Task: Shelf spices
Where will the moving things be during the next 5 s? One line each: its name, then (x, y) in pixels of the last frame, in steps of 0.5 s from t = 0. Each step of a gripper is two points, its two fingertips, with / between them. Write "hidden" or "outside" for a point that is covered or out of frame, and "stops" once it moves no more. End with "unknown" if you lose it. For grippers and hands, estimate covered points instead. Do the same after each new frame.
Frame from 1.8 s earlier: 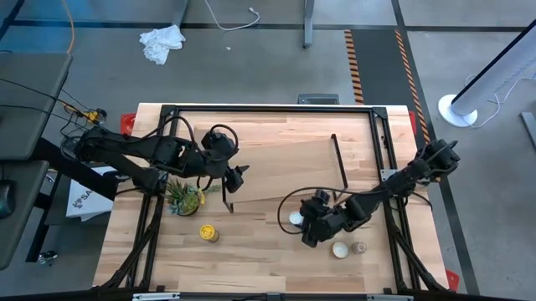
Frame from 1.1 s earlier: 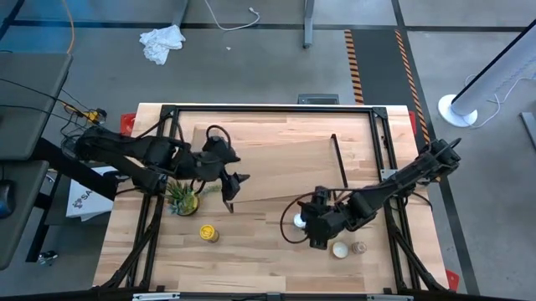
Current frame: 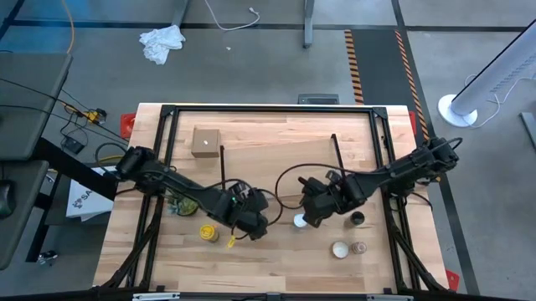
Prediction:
wooden shelf with black frame: (283, 171) (280, 157) (277, 140) (276, 130) stops
robot's left gripper: (259, 207)/(259, 207) (251, 193)/(251, 193) (250, 168)/(250, 168) (241, 156)/(241, 156) (233, 160)/(233, 160) (195, 205)/(196, 213) (200, 226)/(199, 243) (206, 229)/(206, 248) (209, 221)/(211, 240) (208, 219)/(208, 238) (208, 222)/(207, 241)
robot's right gripper: (311, 198)/(311, 198) (307, 184)/(307, 184) (303, 159)/(303, 159) (298, 165)/(298, 165) (304, 177)/(304, 177) (308, 189)/(308, 189) (306, 189)/(308, 185) (305, 191)/(309, 180) (305, 188)/(308, 177) (304, 185)/(308, 174) (306, 182)/(310, 171)

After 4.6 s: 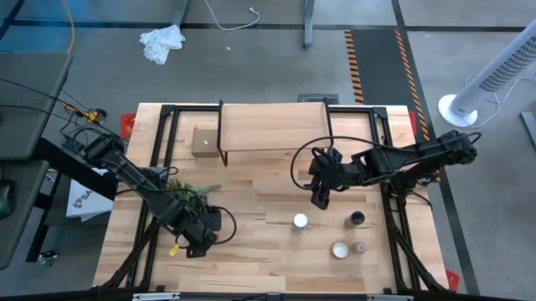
robot's left gripper: (207, 221)/(207, 240) (208, 222)/(207, 242) (212, 226)/(211, 245) (209, 228)/(209, 239) (227, 151)/(230, 164) (222, 112)/(228, 120) (228, 117)/(233, 127) (228, 116)/(233, 129) (238, 101)/(245, 117) (250, 135)/(254, 155) (274, 183)/(275, 203)
robot's right gripper: (304, 185)/(308, 174) (306, 181)/(310, 169) (306, 180)/(310, 169) (306, 180)/(311, 169) (313, 179)/(318, 167) (312, 178)/(318, 167) (312, 177)/(318, 167) (312, 177)/(319, 167) (314, 176)/(320, 165) (330, 182)/(335, 171) (337, 205)/(342, 194)

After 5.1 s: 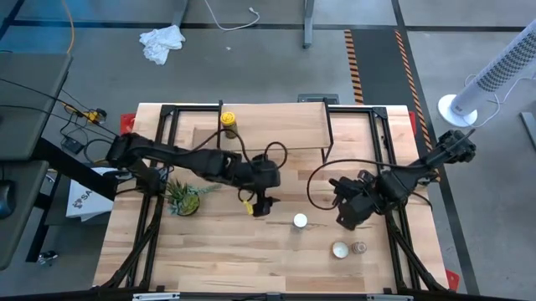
white-lidded spice jar: (300, 222) (300, 222) (300, 222) (301, 223) (302, 223) (302, 215) (267, 126) (256, 123) hidden hidden hidden
robot's left gripper: (278, 182)/(279, 201) (303, 203)/(298, 221) (303, 215)/(298, 232) (306, 211)/(301, 229) (306, 211)/(303, 228) (308, 214)/(307, 225) (272, 117)/(275, 128) (255, 115)/(260, 124) (252, 113)/(259, 127) (256, 97)/(264, 113) (276, 135)/(280, 153)
robot's right gripper: (340, 207)/(346, 196) (344, 211)/(351, 201) (341, 208)/(349, 199) (340, 207)/(348, 198) (340, 206)/(348, 197) (339, 205)/(347, 196) (335, 195)/(344, 187) (332, 188)/(340, 180) (331, 188)/(339, 180) (332, 189)/(340, 180) (355, 210)/(363, 200)

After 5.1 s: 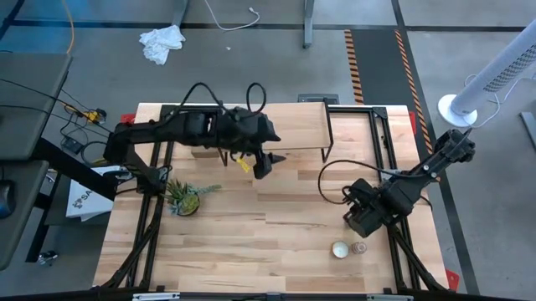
robot's right gripper: (355, 210)/(364, 201) (359, 213)/(370, 207) (357, 215)/(368, 212) (354, 221)/(366, 220) (356, 219)/(368, 216) (362, 246)/(373, 243) (354, 247)/(365, 244) (359, 248)/(371, 245) (358, 255)/(370, 252) (363, 254)/(374, 250) (360, 264)/(369, 256)

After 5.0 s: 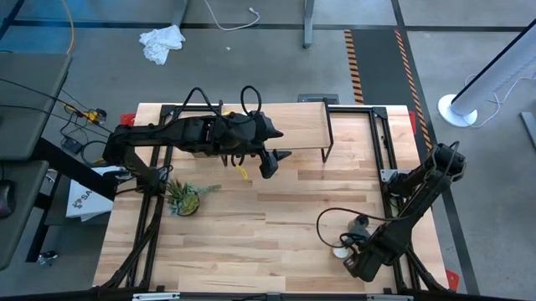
robot's left gripper: (283, 134)/(291, 152) (283, 135)/(291, 152) (283, 135)/(291, 152) (283, 136)/(291, 153) (283, 137)/(291, 154) (283, 137)/(291, 154) (282, 132)/(290, 149) (220, 65)/(231, 84) (213, 84)/(221, 105) (220, 85)/(230, 105) (217, 81)/(229, 99)
robot's right gripper: (360, 264)/(369, 256) (361, 259)/(370, 251) (364, 261)/(375, 252) (362, 260)/(375, 253) (362, 257)/(375, 250) (360, 260)/(373, 254) (363, 260)/(372, 256) (349, 222)/(357, 216) (288, 137)/(295, 132) (289, 130)/(295, 125) (281, 133)/(293, 121)

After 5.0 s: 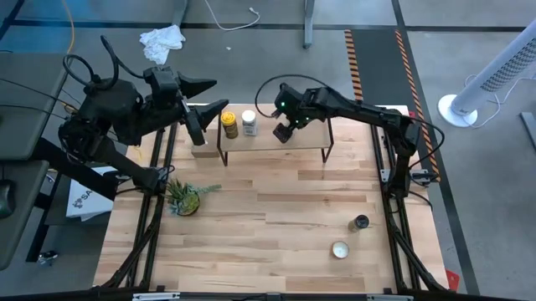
small clear shaker: hidden (290, 129) hidden hidden hidden hidden hidden (267, 128) stops
robot's right gripper: (281, 133)/(293, 121) (306, 114)/(313, 105) (310, 130)/(310, 130) (296, 132)/(296, 132) (279, 130)/(279, 130) (297, 127)/(297, 127) (283, 129)/(283, 129) (302, 134)/(302, 134) (350, 186)/(355, 183) (361, 228)/(375, 217) (355, 227)/(371, 219)

